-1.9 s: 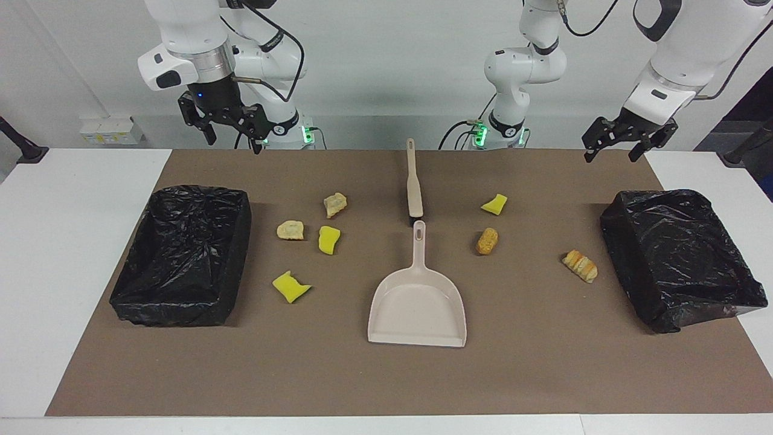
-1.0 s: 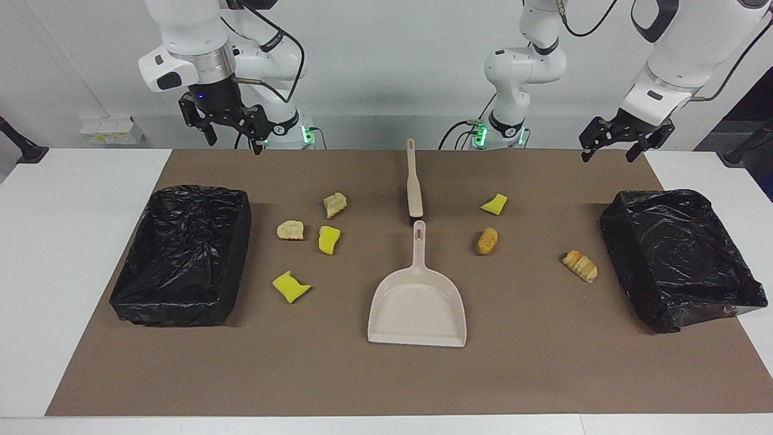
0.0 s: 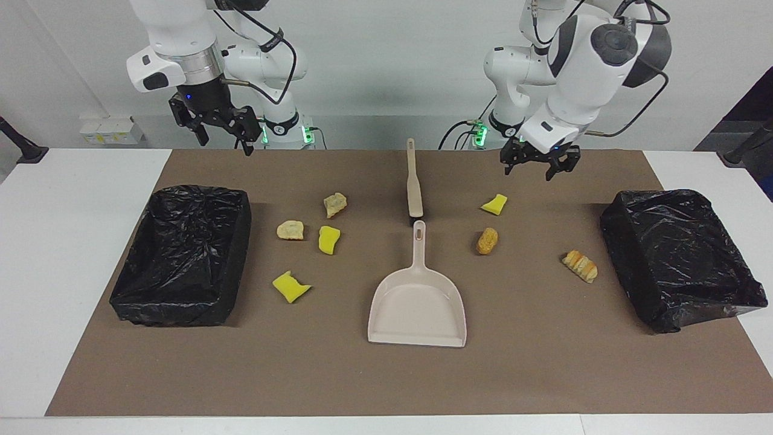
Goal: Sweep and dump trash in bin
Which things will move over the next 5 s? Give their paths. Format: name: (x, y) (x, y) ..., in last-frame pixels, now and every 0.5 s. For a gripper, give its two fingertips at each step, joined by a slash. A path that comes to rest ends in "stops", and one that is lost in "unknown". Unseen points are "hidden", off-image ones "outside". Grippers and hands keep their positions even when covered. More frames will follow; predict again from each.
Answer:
beige dustpan: (418, 302) (418, 302) (418, 302) (418, 302) (418, 302) (418, 302) (418, 302) (421, 298) (414, 285) (408, 262) (406, 249)
beige hand brush: (413, 186) (413, 186) (413, 186) (413, 186) (413, 186) (413, 186) hidden hidden (420, 184) (449, 189) (508, 214)
robot's left gripper: (508, 173)/(546, 177) (451, 174)/(484, 179) (411, 177)/(440, 181) (398, 164)/(426, 169) (399, 164)/(424, 168) (401, 166)/(422, 169) (406, 167)/(418, 169) (405, 167)/(419, 169) (413, 166)/(421, 166) (437, 160)/(445, 160) (491, 184)/(500, 182)
robot's right gripper: (206, 143)/(248, 153) (224, 147)/(267, 154) (285, 189)/(327, 191) (364, 216)/(402, 220) (404, 238)/(440, 241) (408, 246)/(442, 248) (409, 256)/(428, 257) (415, 254)/(426, 254) (399, 239)/(412, 238) (370, 217)/(380, 212) (361, 224)/(368, 215)

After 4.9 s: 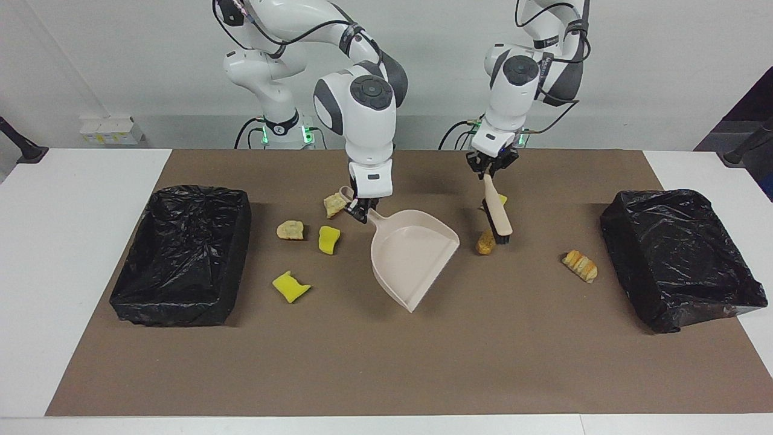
beige hand brush: (495, 208) (566, 243) (569, 249) (558, 253) (509, 249) (490, 245) (496, 244) (490, 233) (454, 227) (439, 226) (469, 211)
brown bread roll: (487, 240) (487, 240) (487, 240) (486, 240) (477, 236) (462, 227) (461, 226) (461, 226) (423, 225) (408, 227) (407, 227)
striped croissant: (580, 266) (580, 266) (564, 264) (538, 261) (488, 257) (467, 252) (465, 251) (465, 251) (428, 252) (412, 253) (411, 253)
robot's left gripper: (481, 178)/(489, 177) (550, 210)/(559, 208) (592, 222)/(601, 221) (547, 225)/(556, 225) (493, 218)/(502, 218) (472, 214)/(481, 214) (488, 219)/(496, 218) (474, 205)/(482, 204) (440, 202)/(447, 201) (420, 200)/(428, 200) (447, 187)/(454, 183)
robot's right gripper: (362, 221)/(370, 214) (348, 233)/(351, 223) (362, 241)/(363, 231) stops

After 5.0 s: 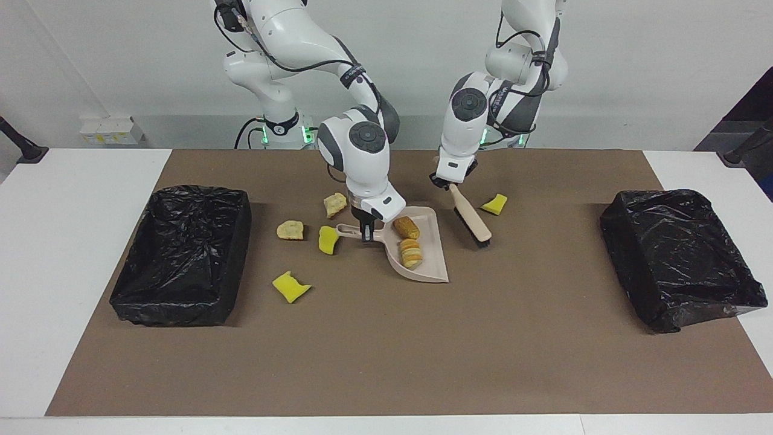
beige dustpan: (409, 242) (409, 242) (411, 242) (411, 242) (411, 242) (413, 244) (408, 247) (385, 242) (337, 230) (276, 220) (206, 211)
beige hand brush: (467, 213) (495, 183) (494, 187) (485, 211) (440, 215) (451, 223) (486, 230) (484, 220) (453, 199) (442, 192) (441, 192)
brown bread roll: (407, 227) (407, 227) (408, 227) (408, 227) (407, 227) (406, 231) (402, 233) (379, 228) (333, 216) (275, 204) (209, 195)
striped croissant: (411, 253) (411, 253) (412, 253) (412, 253) (412, 253) (413, 256) (408, 259) (385, 255) (336, 244) (272, 234) (202, 225)
yellow sponge piece: (494, 204) (494, 204) (489, 208) (470, 223) (425, 225) (425, 232) (421, 234) (400, 230) (356, 218) (299, 208) (235, 200)
robot's left gripper: (446, 188)/(453, 185) (463, 167)/(468, 161) (465, 173)/(470, 168) (463, 190)/(470, 188) (424, 191)/(431, 190) (432, 199)/(438, 198) (475, 211)/(483, 209) (472, 198)/(480, 196) (431, 170)/(439, 169) (430, 170)/(438, 169) (432, 184)/(457, 180)
robot's right gripper: (366, 244)/(366, 234) (367, 244)/(367, 234) (367, 243)/(367, 234) (367, 243)/(367, 234) (367, 243)/(367, 234) (369, 245)/(369, 235) (370, 249)/(370, 240) (335, 240)/(336, 231) (287, 227)/(290, 217) (217, 212)/(222, 202) (141, 198)/(147, 188)

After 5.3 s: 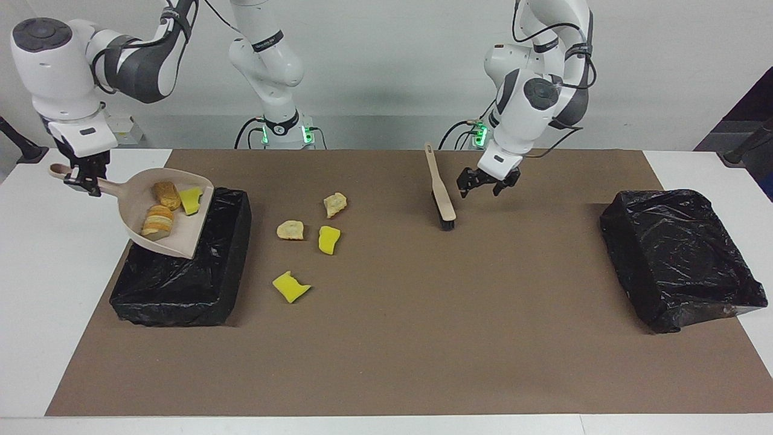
beige dustpan: (159, 209) (160, 217) (153, 214) (185, 220) (260, 252) (339, 288) (406, 301) (443, 294) (459, 283) stops
brown bread roll: (165, 195) (201, 206) (226, 214) hidden (226, 215) stops
striped croissant: (157, 222) (191, 244) (221, 253) hidden (222, 250) stops
yellow sponge piece: (191, 199) (208, 218) (220, 230) hidden (220, 231) stops
robot's left gripper: (464, 197)/(494, 194) (530, 218)/(565, 219) (573, 201)/(613, 204) (577, 183)/(619, 186) (573, 183)/(614, 186) (568, 180)/(609, 184) (570, 179)/(610, 182) (569, 179)/(610, 182) (568, 179)/(609, 183) (569, 181)/(610, 184) (547, 213)/(586, 219)
robot's right gripper: (96, 194)/(102, 184) (108, 203)/(113, 193) (101, 194)/(106, 183) (120, 185)/(128, 175) (216, 207)/(227, 200) (307, 242)/(320, 239) (399, 249)/(411, 248) (430, 246)/(441, 246) (447, 237)/(458, 237) (442, 242)/(468, 241) (408, 240)/(443, 242)

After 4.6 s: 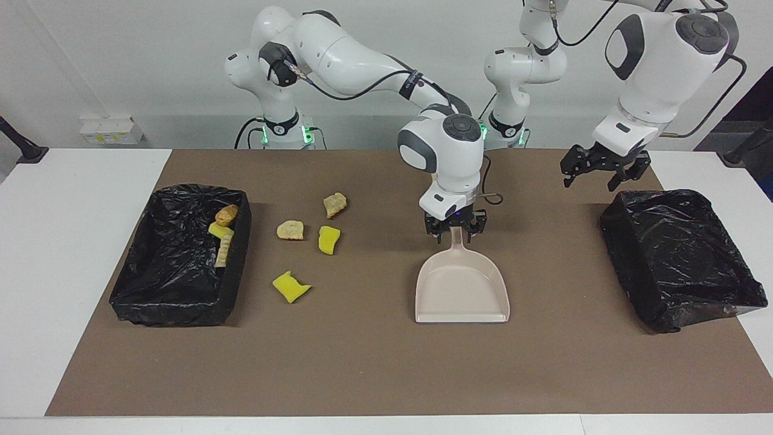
beige dustpan: (461, 284) (461, 284) (461, 284) (461, 284) (458, 284) (470, 290) (514, 311) (542, 322) (547, 314) (539, 299) (530, 285)
robot's left gripper: (569, 185)/(610, 188) (531, 222)/(570, 228) (457, 238)/(490, 242) (438, 228)/(470, 231) (447, 229)/(464, 230) (456, 233)/(467, 234) (505, 248)/(517, 250) (550, 259)/(563, 263) (576, 259)/(588, 266) (587, 257)/(596, 266) (586, 256)/(593, 266)
robot's right gripper: (440, 242)/(467, 242) (387, 236)/(426, 240) (307, 211)/(348, 220) (244, 167)/(287, 176) (223, 159)/(266, 166) (231, 151)/(274, 157) (294, 145)/(337, 145) (384, 149)/(421, 148) (419, 158)/(450, 156) (413, 164)/(441, 162) (411, 160)/(438, 158)

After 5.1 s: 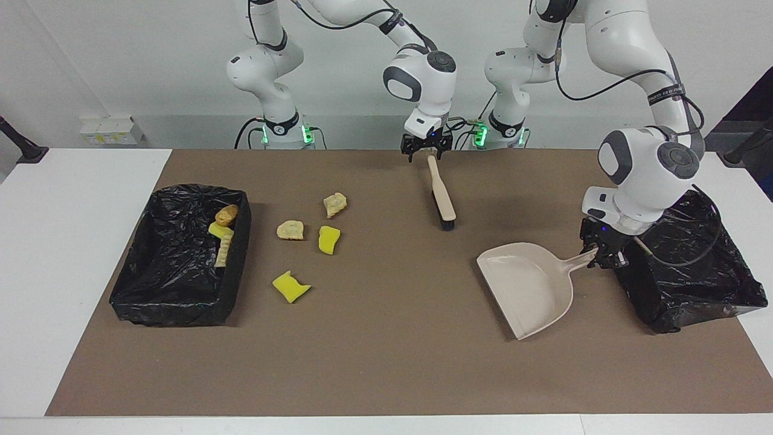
beige dustpan: (530, 285) (530, 285) (531, 284) (531, 284) (523, 282) (489, 273) (463, 258) (448, 241) (446, 230) (445, 228) (441, 226)
beige hand brush: (441, 192) (441, 192) (442, 192) (438, 196) (412, 199) (352, 207) (306, 210) (277, 210) (299, 202) (343, 195) (360, 200)
yellow sponge piece: (329, 239) (329, 239) (329, 239) (329, 239) (329, 239) (329, 239) (329, 239) (329, 239) (331, 242) (340, 252) (344, 253)
pale bread chunk: (290, 230) (290, 230) (290, 230) (290, 230) (290, 230) (290, 230) (290, 230) (291, 230) (310, 231) (349, 234) (364, 240)
pale bread chunk: (335, 204) (335, 204) (335, 204) (335, 204) (335, 204) (335, 204) (335, 204) (335, 204) (335, 204) (359, 205) (372, 211)
robot's left gripper: (585, 256)/(592, 265) (585, 256)/(592, 265) (587, 255)/(594, 265) (587, 255)/(594, 265) (581, 255)/(588, 265) (543, 251)/(548, 261) (516, 236)/(520, 246) (502, 219)/(506, 227) (499, 210)/(502, 219) stops
robot's right gripper: (411, 161)/(437, 159) (415, 164)/(439, 161) (431, 166)/(438, 165) (432, 166)/(439, 165) (408, 167)/(417, 167) (353, 169)/(362, 171) (313, 177)/(321, 179) (284, 178)/(292, 180) (306, 171)/(314, 173) (346, 163)/(354, 164) (364, 168)/(373, 169)

